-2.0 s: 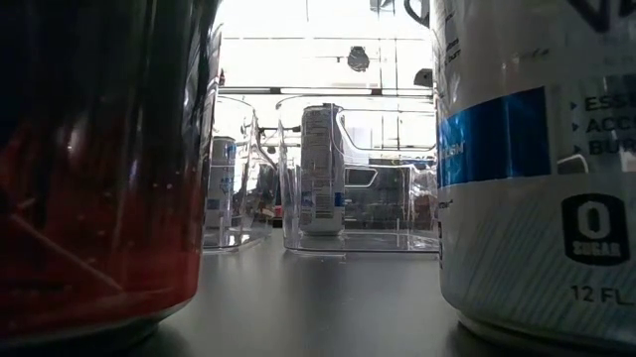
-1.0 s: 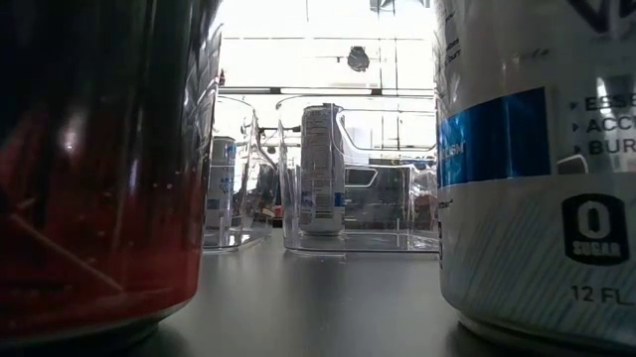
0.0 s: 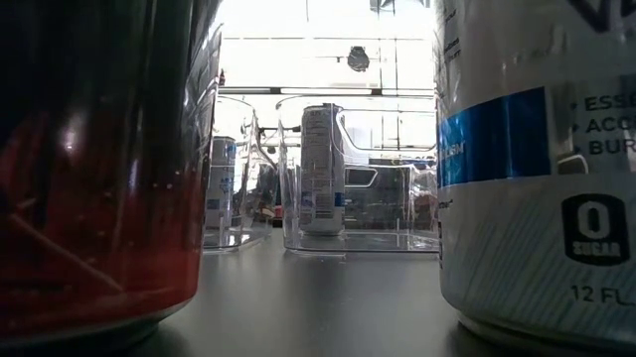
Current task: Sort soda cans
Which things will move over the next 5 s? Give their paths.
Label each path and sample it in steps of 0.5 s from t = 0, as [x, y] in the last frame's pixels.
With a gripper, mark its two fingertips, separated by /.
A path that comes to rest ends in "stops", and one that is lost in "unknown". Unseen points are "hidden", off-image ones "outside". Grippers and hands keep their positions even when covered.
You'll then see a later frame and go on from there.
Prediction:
black robot gripper: outside outside outside outside outside outside outside outside outside [224, 123]/[193, 126] [224, 135]/[202, 137]

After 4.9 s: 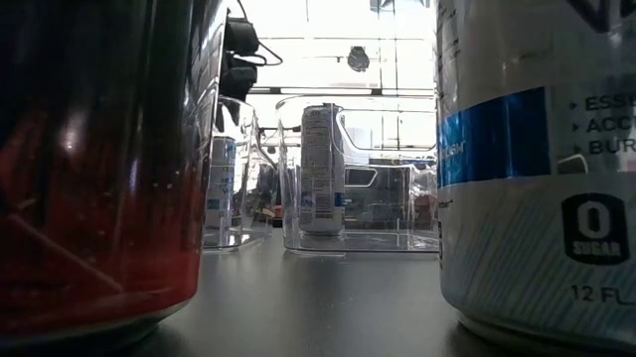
white and blue slim can: hidden hidden hidden [227, 180] [239, 165] [262, 138] [285, 110] [318, 68] [358, 32] [364, 97] [371, 162]
black robot gripper: [222, 133]/[200, 136] [236, 142]/[210, 143] [233, 149]/[214, 149] [231, 147]/[217, 147] [240, 133]/[225, 135] [261, 105]/[244, 111] [282, 78]/[263, 88] [295, 61]/[274, 74] outside outside [367, 119]/[358, 122]

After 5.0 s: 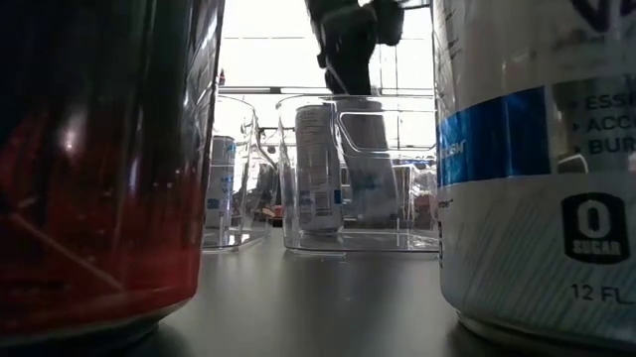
black robot gripper: [367, 119]/[358, 122] [381, 131]/[369, 131] [386, 128]/[373, 129] [382, 128]/[371, 129] [380, 128]/[370, 129] [383, 125]/[371, 127] [389, 119]/[375, 122] [391, 110]/[378, 116] [394, 80]/[383, 87] [375, 42]/[370, 60] [345, 7]/[346, 30]

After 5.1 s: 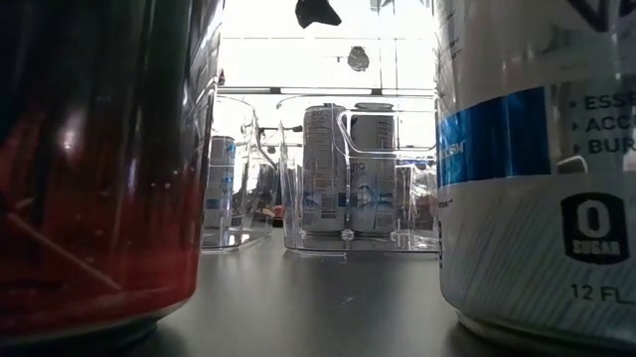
white and blue slim can: [217, 183] [217, 183] [217, 183] [217, 183] [217, 183] [217, 183] [217, 183] [217, 183] [218, 183] [240, 151] [281, 83]
black robot gripper: [339, 0]/[341, 24] [296, 30]/[296, 55] [254, 56]/[248, 78] [212, 80]/[199, 96] [221, 114]/[194, 120] [224, 130]/[198, 132] [222, 141]/[201, 141] [221, 149]/[204, 149] [223, 149]/[207, 149] [244, 114]/[225, 119] outside

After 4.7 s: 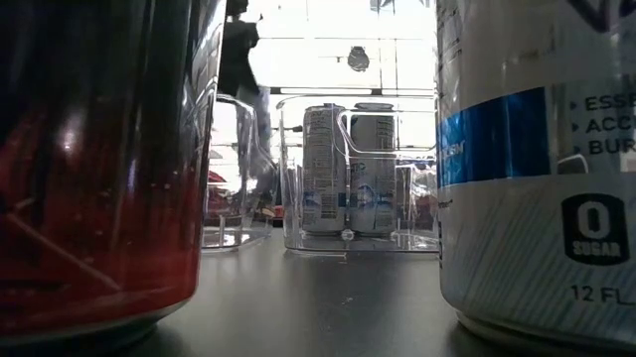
white and blue slim can: [253, 132] [299, 50] [336, 1] [352, 19] [368, 67] [389, 126] [387, 158] stops
black robot gripper: [257, 94]/[236, 103] outside outside outside outside [394, 63]/[366, 83] [396, 101]/[368, 114] stops

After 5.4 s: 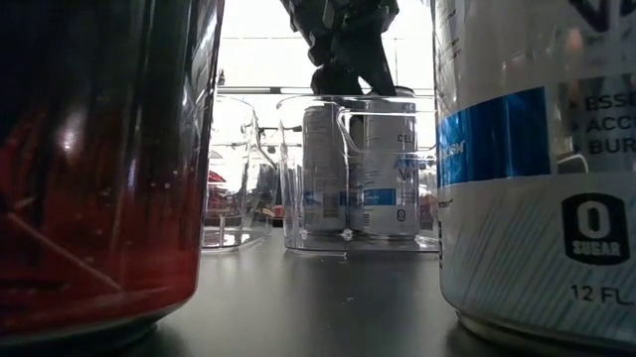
black robot gripper: [395, 101]/[364, 117] [362, 40]/[344, 73] [271, 23]/[255, 54] outside outside outside outside outside outside outside outside

